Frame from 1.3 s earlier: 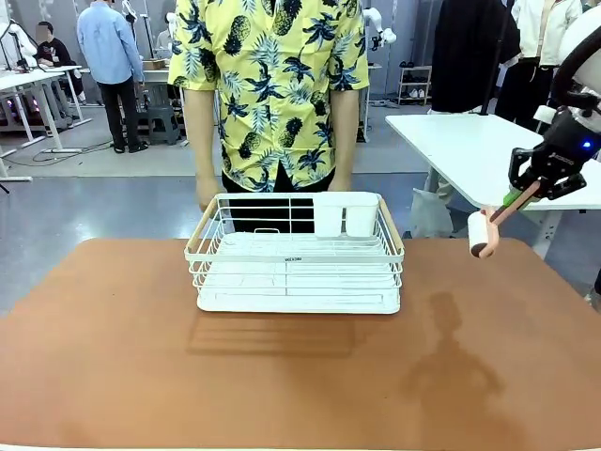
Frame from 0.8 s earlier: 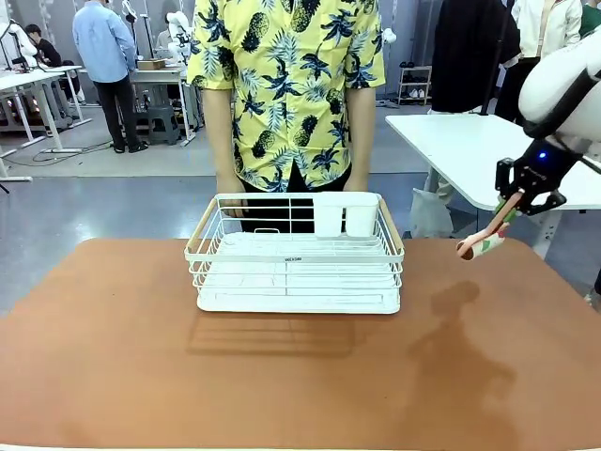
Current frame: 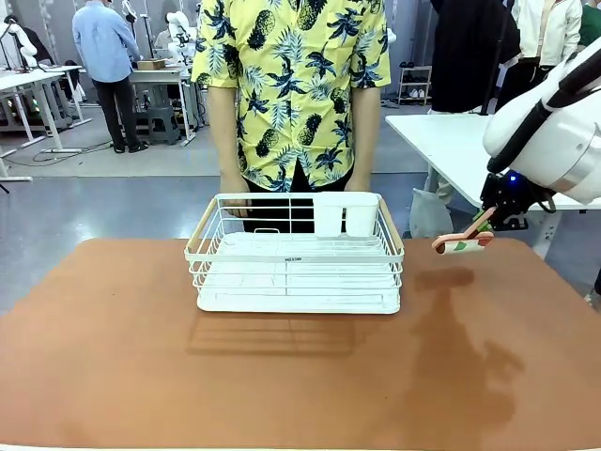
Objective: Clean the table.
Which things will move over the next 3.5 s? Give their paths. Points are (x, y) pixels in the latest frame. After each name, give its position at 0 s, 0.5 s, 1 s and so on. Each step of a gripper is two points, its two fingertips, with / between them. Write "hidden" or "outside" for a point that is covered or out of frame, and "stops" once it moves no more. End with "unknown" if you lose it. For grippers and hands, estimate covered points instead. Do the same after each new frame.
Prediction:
pink lint roller: (466, 239) (467, 248) (467, 257) (468, 263) (469, 268) stops
robot's right gripper: (482, 229)/(479, 221) (482, 245)/(480, 237) (485, 254)/(480, 239) (496, 268)/(488, 242) (528, 285)/(510, 248) (530, 278)/(510, 241) stops

